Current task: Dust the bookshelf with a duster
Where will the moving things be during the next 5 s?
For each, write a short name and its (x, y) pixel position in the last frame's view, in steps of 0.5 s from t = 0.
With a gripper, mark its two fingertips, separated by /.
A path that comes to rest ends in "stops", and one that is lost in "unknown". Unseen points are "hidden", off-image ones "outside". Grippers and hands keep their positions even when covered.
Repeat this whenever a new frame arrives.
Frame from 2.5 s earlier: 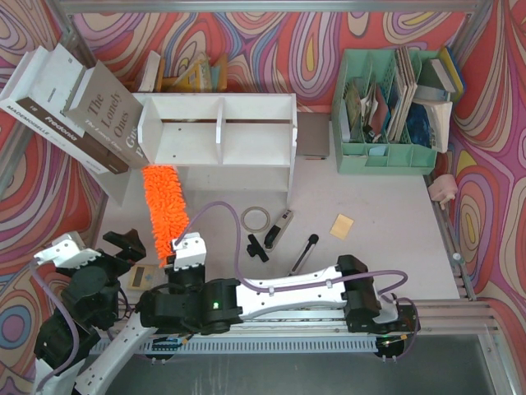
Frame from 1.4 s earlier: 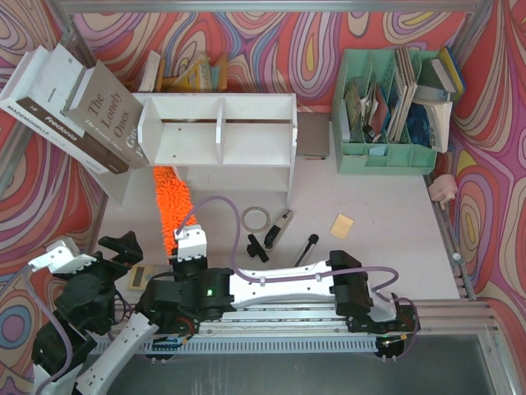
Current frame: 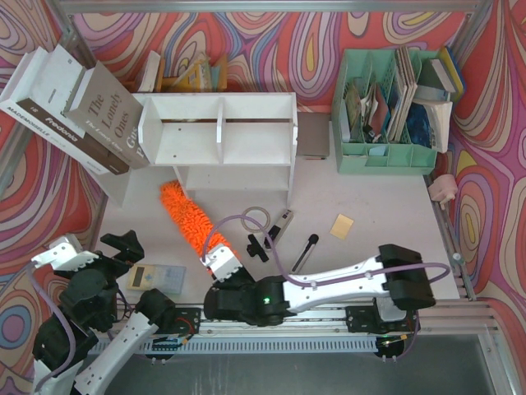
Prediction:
orange duster: (205, 234) (220, 237) (225, 239) (206, 228) (180, 196) (205, 193) (247, 165) (301, 113) (319, 130) (311, 157) (312, 175)
robot's right gripper: (229, 277)/(236, 272) (258, 271)/(264, 264) (285, 268)/(289, 259) (274, 261)/(277, 252) (240, 237)/(245, 228) (261, 240)/(266, 232) (294, 213)/(301, 205) (328, 181)/(338, 178) (326, 186)/(335, 185) (317, 202)/(325, 201) (314, 220)/(322, 219)

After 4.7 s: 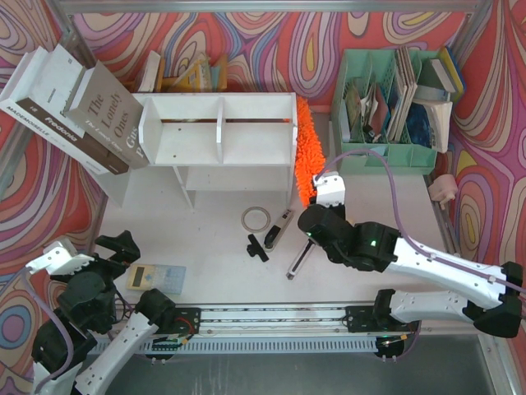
orange duster: (309, 165) (314, 179) (318, 154) (314, 163) (314, 163) (314, 163) (316, 164) (318, 159) (317, 165) (312, 201) (312, 205)
robot's left gripper: (99, 250)/(126, 231) (106, 246)/(134, 228) (112, 242)/(142, 226) (110, 243)/(140, 227) (107, 245)/(136, 227) stops
robot's right gripper: (315, 211)/(323, 209) (316, 214)/(324, 213) (323, 201)/(331, 200) (315, 211)/(323, 211) (318, 203)/(325, 202) (312, 203)/(320, 202) (320, 200)/(328, 200) (324, 198)/(332, 198) (321, 202)/(329, 202) (316, 232)/(323, 232) (321, 212)/(329, 212)

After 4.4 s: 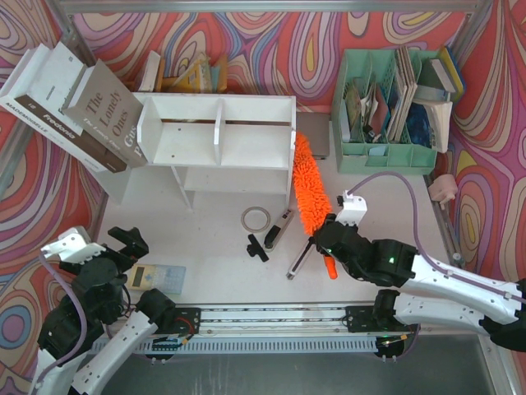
orange duster: (312, 200) (312, 204) (312, 208) (313, 209) (314, 208) (316, 198) (319, 177) (323, 157) (314, 131) (282, 130) (264, 138)
robot's left gripper: (106, 246)/(135, 228) (107, 245)/(136, 228) (107, 245)/(136, 228) (107, 245)/(136, 228) (107, 245)/(136, 228) (107, 245)/(136, 228) (106, 246)/(135, 227) (109, 240)/(139, 223) (156, 202)/(186, 187) (216, 170)/(250, 161) (237, 149)/(268, 141)
robot's right gripper: (316, 233)/(323, 233) (323, 210)/(330, 210) (316, 242)/(323, 242) (319, 224)/(326, 224) (316, 243)/(323, 243) (318, 234)/(325, 234) (315, 249)/(322, 249) (325, 212)/(332, 212) (329, 189)/(337, 187) (317, 199)/(324, 194) (310, 206)/(316, 200)

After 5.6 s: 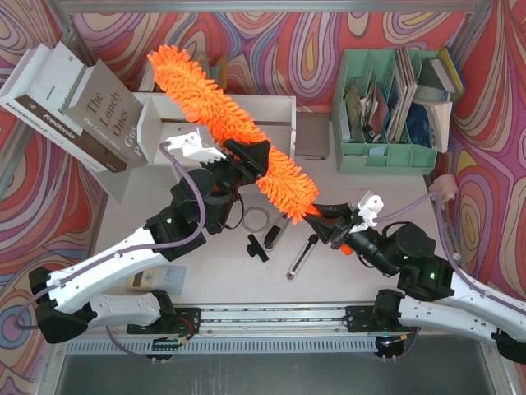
orange duster: (247, 148) (234, 156) (216, 168) (200, 188) (191, 203) (187, 215) (186, 225) (181, 232) (181, 240) (190, 242) (196, 237)
robot's left gripper: (253, 144)/(267, 139) (253, 148)/(254, 148) (232, 166)/(232, 165) (207, 182)/(208, 179) (202, 200)/(203, 197) (199, 211)/(200, 209) (197, 220)/(199, 218) (192, 226)/(193, 224) (185, 238)/(187, 236) (183, 244)/(189, 234) (174, 247)/(185, 228)
robot's right gripper: (303, 212)/(309, 205) (300, 215)/(305, 208) (298, 214)/(311, 200) (296, 210)/(324, 188) (302, 197)/(335, 182) (300, 198)/(333, 183) (296, 199)/(329, 184) (294, 200)/(327, 184) stops

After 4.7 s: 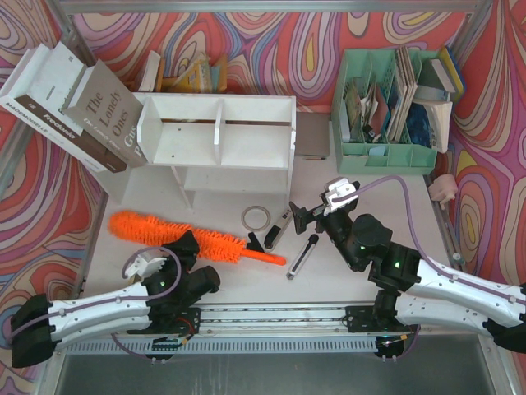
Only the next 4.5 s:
robot's left gripper: (182, 244)/(189, 232) (169, 245)/(182, 226) (162, 226)/(190, 213) (147, 217)/(178, 208) (138, 218)/(167, 209) (142, 211)/(169, 202) (153, 200)/(179, 194) (149, 201)/(175, 193) stops
robot's right gripper: (292, 201)/(324, 185) (294, 199)/(327, 184) (306, 189)/(341, 182) (313, 180)/(347, 179) (342, 167)/(374, 175) (347, 167)/(379, 176) (357, 171)/(386, 180) (354, 198)/(381, 203) (344, 190)/(371, 191) (342, 192)/(369, 192)

